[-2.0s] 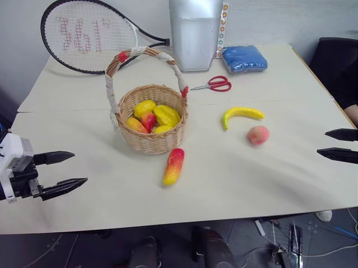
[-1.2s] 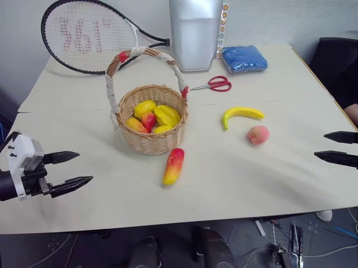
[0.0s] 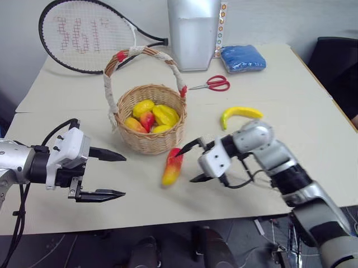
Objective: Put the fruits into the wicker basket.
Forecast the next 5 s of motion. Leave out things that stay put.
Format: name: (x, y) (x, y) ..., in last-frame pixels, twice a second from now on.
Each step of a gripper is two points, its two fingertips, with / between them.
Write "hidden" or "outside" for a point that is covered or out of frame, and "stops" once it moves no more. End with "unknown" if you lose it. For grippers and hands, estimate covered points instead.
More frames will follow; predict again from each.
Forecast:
red and yellow mango: (173, 167) (167, 167) (159, 135) (149, 122) (139, 108) (135, 109) (138, 108) (130, 109) (133, 109) (136, 108) (131, 108)
pink peach: hidden (255, 134) hidden hidden (259, 136) (254, 135) (257, 136) (212, 112) (149, 119) (153, 119) (149, 120)
left gripper: (127, 160)/(126, 194) (125, 153)/(127, 186) (116, 123)/(125, 155) (134, 120)/(139, 152) (152, 117)/(153, 150) (161, 124)/(159, 159) (164, 125)/(165, 161) (139, 123)/(149, 154) (133, 120)/(145, 151) (142, 116)/(153, 149) (148, 119)/(158, 152)
right gripper: (175, 156)/(190, 181) (162, 160)/(168, 174) (161, 126)/(159, 146) (197, 115)/(190, 136) (233, 104)/(220, 126) (285, 136)/(263, 146) (260, 130)/(244, 138) (215, 107)/(199, 118) (152, 97)/(135, 114) (235, 100)/(219, 119) (263, 120)/(245, 134)

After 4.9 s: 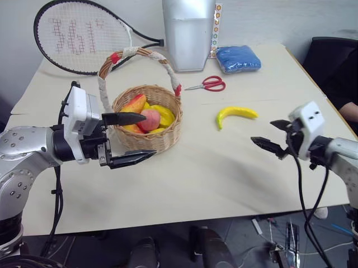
red and yellow mango: (131, 108) (130, 108) (127, 108) (128, 108) (128, 109) (125, 110) (124, 110) (120, 111) (118, 112) stops
pink peach: (149, 120) (148, 120) (145, 120) (144, 121) (144, 121) (143, 121) (142, 120) (138, 121) (136, 122) stops
yellow banana: (235, 114) (235, 113) (231, 114) (229, 111) (236, 108) (238, 106) (237, 105) (236, 101) (209, 118) (135, 114) (130, 108)
wicker basket: (144, 112) (144, 112) (141, 112) (140, 113) (140, 113) (139, 113) (138, 112) (134, 113) (132, 114) stops
left gripper: (147, 118)/(157, 151) (154, 123)/(163, 156) (151, 119)/(162, 152) (143, 115)/(156, 146) (142, 111)/(154, 142) (142, 111)/(154, 142) (142, 107)/(155, 139) (141, 106)/(155, 138) (120, 109)/(136, 138) (101, 113)/(120, 141) (102, 111)/(122, 140)
right gripper: (270, 122)/(250, 138) (236, 109)/(224, 119) (235, 109)/(228, 117) (237, 106)/(233, 111) (237, 99)/(230, 105) (243, 103)/(232, 114) (241, 102)/(230, 114) (240, 104)/(233, 112) (221, 122)/(218, 128) (153, 114)/(149, 123) (151, 94)/(143, 111)

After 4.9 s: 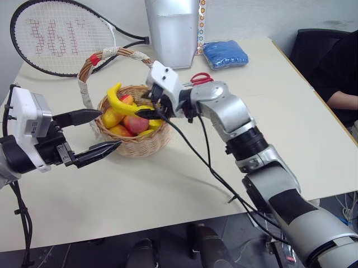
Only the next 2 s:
red and yellow mango: (117, 112) (114, 113) (114, 113) (132, 99) (221, 92)
pink peach: (136, 122) (133, 123) (133, 123) (144, 116) (226, 109)
yellow banana: (131, 108) (128, 109) (128, 109) (143, 104) (213, 104)
wicker basket: (132, 114) (128, 115) (128, 114) (139, 105) (228, 99)
left gripper: (102, 113)/(122, 142) (101, 105)/(121, 133) (103, 103)/(124, 131) (111, 100)/(131, 129) (134, 100)/(149, 128)
right gripper: (140, 97)/(134, 113) (194, 86)/(178, 104) (170, 86)/(158, 93) (175, 82)/(167, 85) (269, 81)/(260, 84)

